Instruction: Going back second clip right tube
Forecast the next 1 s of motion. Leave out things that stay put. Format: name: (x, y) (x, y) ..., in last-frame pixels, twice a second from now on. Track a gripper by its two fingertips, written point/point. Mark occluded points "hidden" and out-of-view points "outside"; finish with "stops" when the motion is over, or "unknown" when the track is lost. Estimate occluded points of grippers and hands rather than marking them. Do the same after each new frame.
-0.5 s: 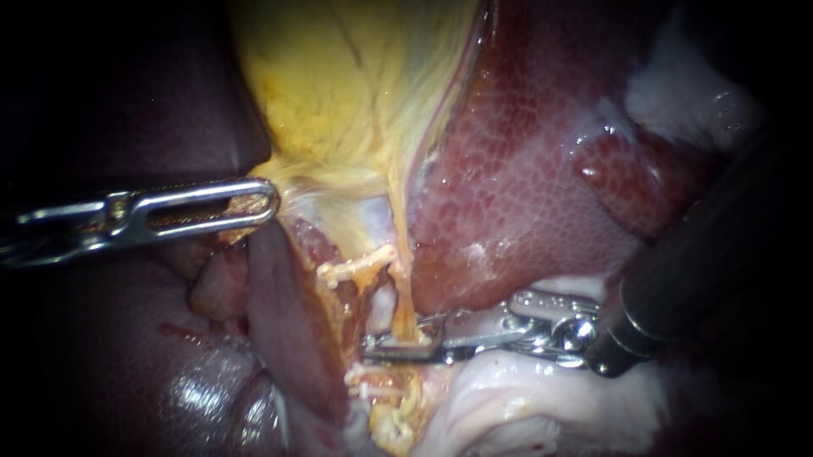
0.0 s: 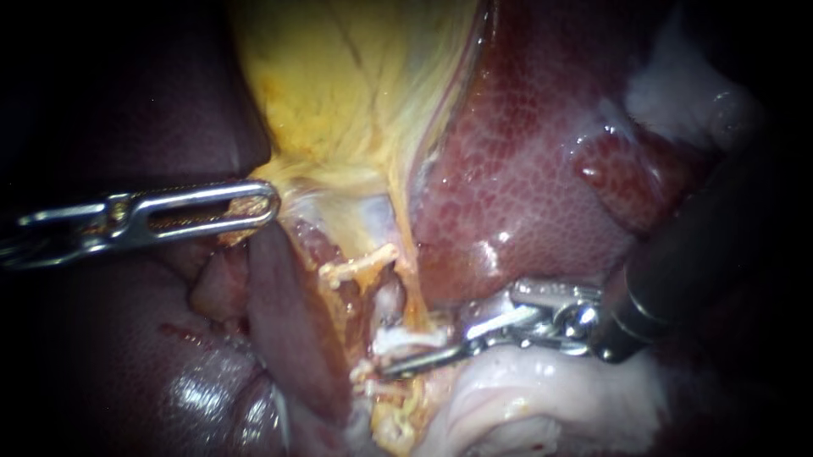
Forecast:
left gripper: (277, 197)/(278, 208) (277, 198)/(278, 209) (306, 222)/(306, 235)
right gripper: (384, 331)/(380, 374) (462, 286)/(466, 345) (508, 217)/(516, 293)

